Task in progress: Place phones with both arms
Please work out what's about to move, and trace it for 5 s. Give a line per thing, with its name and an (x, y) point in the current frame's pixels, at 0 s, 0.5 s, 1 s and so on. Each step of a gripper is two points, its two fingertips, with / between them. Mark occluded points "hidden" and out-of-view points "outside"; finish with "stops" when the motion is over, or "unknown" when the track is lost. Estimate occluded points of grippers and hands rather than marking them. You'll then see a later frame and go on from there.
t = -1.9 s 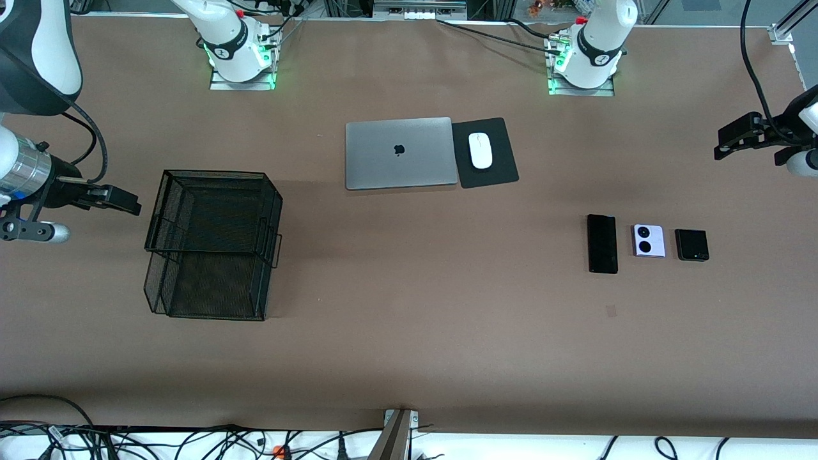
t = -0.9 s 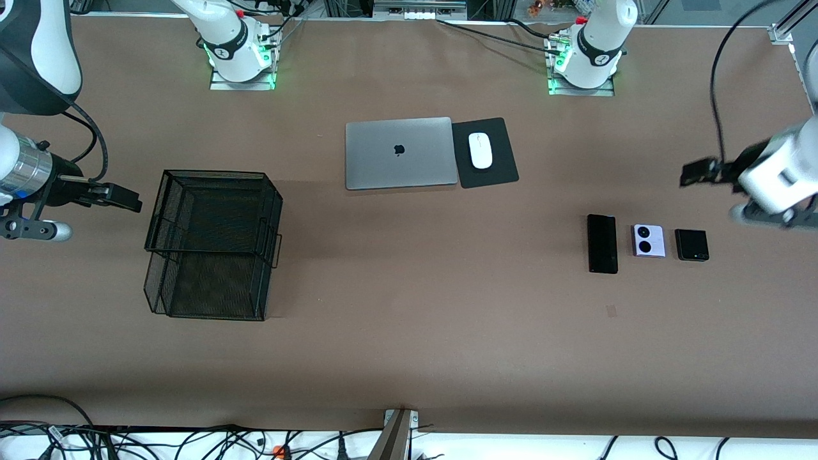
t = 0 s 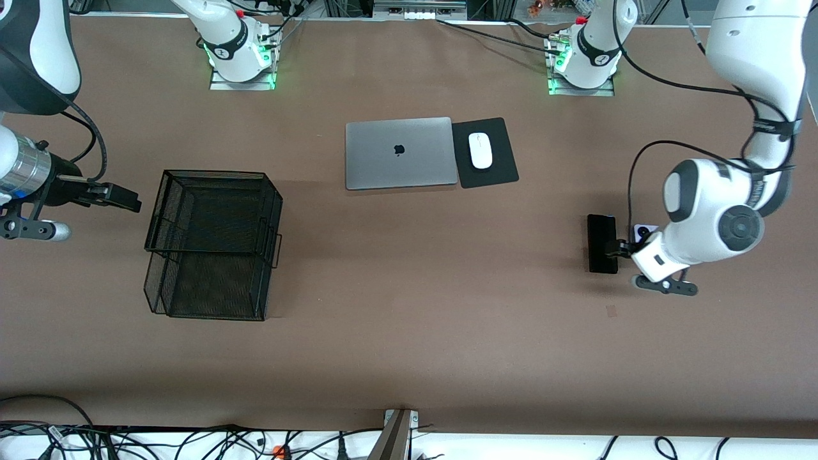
long black smartphone: (602, 244) (602, 244) (602, 244) (602, 244) (600, 243) (600, 243) (592, 243) (538, 244) (479, 247) (427, 253) (402, 256)
robot's left gripper: (609, 254)/(645, 260) (589, 256)/(622, 262) (586, 250)/(619, 254) (581, 243)/(612, 245) (583, 243)/(610, 244) (584, 244)/(610, 244) (589, 243)/(616, 243) (539, 247)/(567, 245) (461, 246)/(489, 242) (407, 251)/(435, 248) (382, 255)/(410, 255)

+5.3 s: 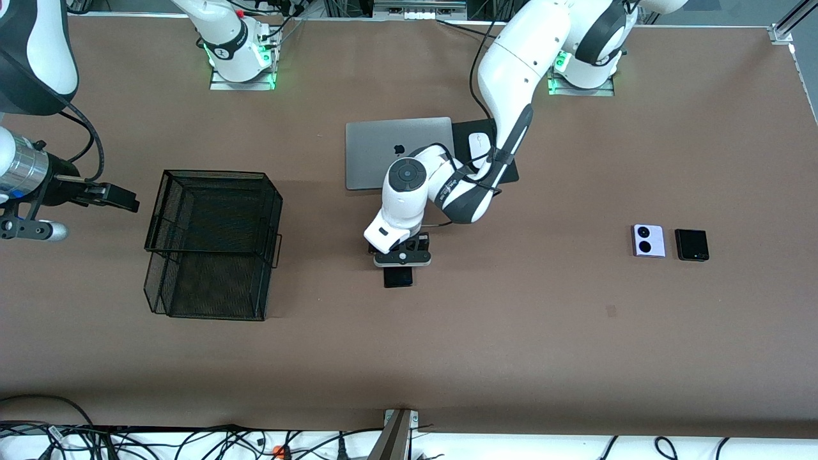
robot's left gripper: (380, 256)/(410, 255) (386, 260)/(421, 257) (456, 271)/(492, 269) (532, 274)/(570, 276) (602, 263)/(640, 272) (622, 257)/(658, 264) (633, 248)/(667, 252) (627, 246)/(659, 245) (623, 245)/(656, 244) (629, 243)/(662, 245) (635, 242)/(668, 244)
robot's right gripper: (91, 202)/(135, 208) (90, 202)/(135, 208) (91, 202)/(135, 208) (138, 203)/(182, 208) (259, 238)/(299, 236) (345, 234)/(382, 234) (373, 247)/(407, 245) (379, 252)/(412, 249) stops

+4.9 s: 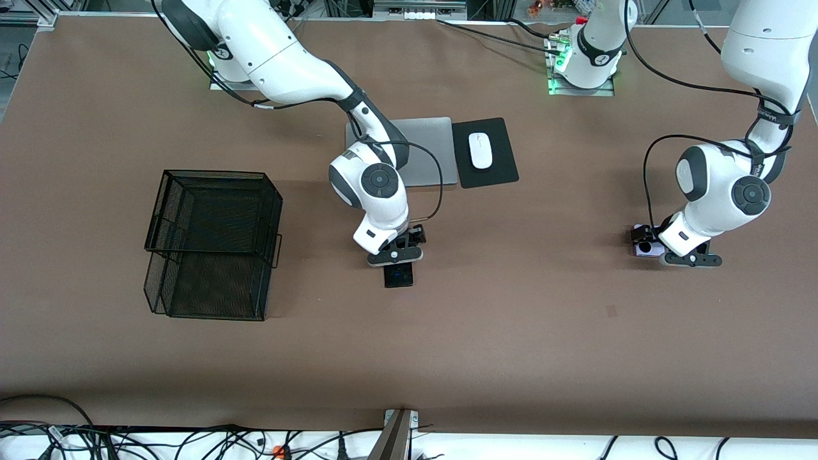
long black smartphone: (397, 257) (397, 257) (358, 262) (317, 267) (263, 267) (204, 229) (183, 202) (182, 198) (185, 202) (185, 206) (184, 210)
lilac flip phone: (649, 240) (649, 240) (650, 240) (651, 240) (651, 241) (640, 245) (608, 247) (555, 243) (521, 238) hidden hidden
robot's left gripper: (634, 242)/(667, 244) (635, 244)/(668, 245) (633, 245)/(665, 247) (632, 245)/(663, 247) (634, 246)/(662, 246) (621, 248)/(649, 247) (598, 255)/(627, 252) (540, 247)/(571, 243) (478, 234)/(509, 231) (420, 233)/(450, 232) (386, 249)/(415, 249)
robot's right gripper: (381, 251)/(413, 247) (382, 251)/(414, 246) (385, 252)/(412, 248) (360, 259)/(389, 257) (241, 254)/(278, 255) (175, 214)/(213, 216) (164, 186)/(197, 190) (167, 183)/(198, 187) (169, 192)/(200, 196) (169, 195)/(201, 200) (157, 205)/(195, 210)

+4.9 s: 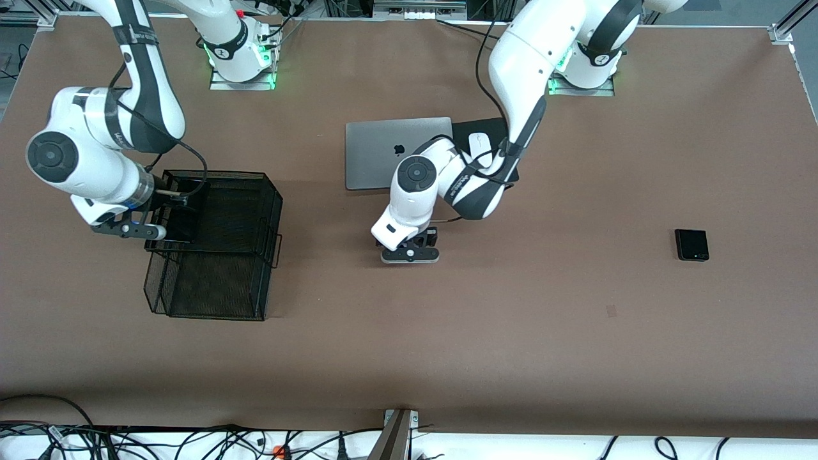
robot's left gripper: (388, 248)/(417, 248) (386, 260)/(415, 259) (381, 260)/(414, 257) (415, 262)/(450, 258) (486, 260)/(524, 260) (584, 247)/(624, 251) (640, 245)/(680, 254) (673, 241)/(711, 247) (679, 241)/(716, 244) (676, 243)/(711, 246) (675, 244)/(709, 246)
robot's right gripper: (159, 203)/(197, 208) (159, 208)/(197, 213) (162, 213)/(200, 218) (167, 222)/(208, 225) (254, 234)/(296, 238) (357, 255)/(395, 256) (386, 262)/(420, 259) stops

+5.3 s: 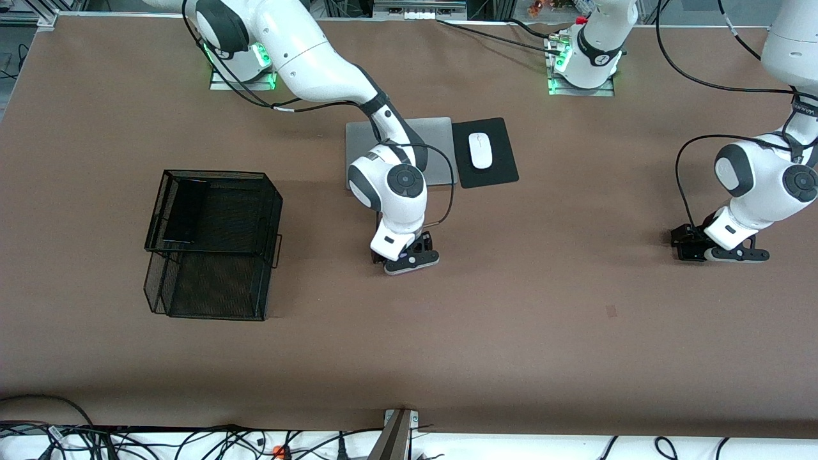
lilac flip phone: (401, 257) hidden hidden hidden hidden (220, 218) (225, 205) stops
small black flip phone: (691, 245) (691, 245) (691, 245) (693, 245) (684, 249) (663, 255) (619, 262) (558, 263) (500, 259) (441, 254) (422, 258)
robot's left gripper: (674, 244)/(707, 246) (672, 245)/(705, 247) (672, 245)/(704, 247) (676, 247)/(703, 248) (676, 248)/(702, 247) (654, 257)/(679, 255) (601, 265)/(626, 262) (531, 266)/(557, 264) (469, 263)/(496, 260) (417, 251)/(444, 252) (406, 261)/(433, 260)
robot's right gripper: (385, 264)/(417, 257) (388, 264)/(417, 257) (387, 266)/(415, 259) (328, 280)/(362, 276) (211, 258)/(250, 257) (198, 214)/(233, 215) (210, 208)/(242, 210) (211, 210)/(246, 213) (202, 220)/(239, 224) (191, 220)/(231, 226) (220, 235)/(257, 244)

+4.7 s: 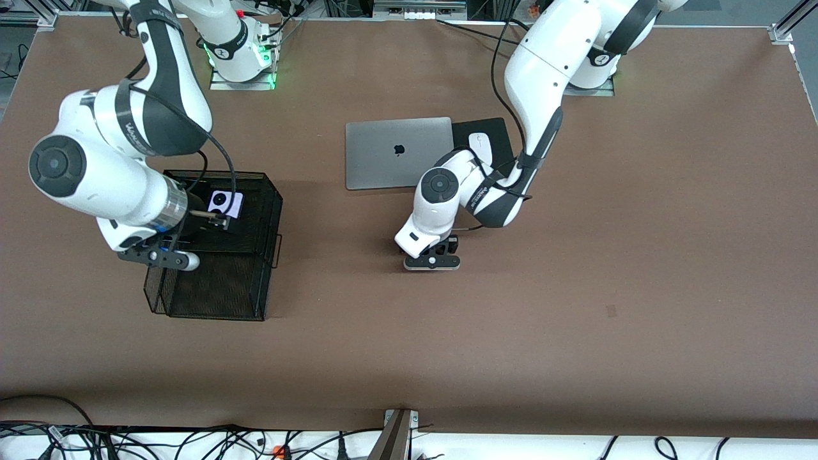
small black flip phone: (423, 253) (422, 261) (422, 261) (422, 261) (422, 261) (422, 261) (422, 261) (422, 261) (421, 263) (370, 277) (317, 290)
robot's left gripper: (411, 254)/(438, 254) (406, 261)/(434, 261) (416, 262)/(449, 260) (466, 260)/(503, 256) (587, 257)/(632, 254) (651, 216)/(703, 216) (659, 169)/(711, 173) (688, 154)/(742, 161) (671, 143)/(725, 151) (681, 144)/(735, 151) (688, 145)/(743, 152)
robot's right gripper: (202, 226)/(241, 233) (221, 235)/(258, 244) (232, 234)/(269, 242) (311, 249)/(349, 253) (388, 256)/(423, 257) (406, 264)/(440, 263) (407, 263)/(440, 260) (407, 263)/(439, 260) (411, 265)/(438, 262) (377, 280)/(407, 279) (247, 301)/(282, 298)

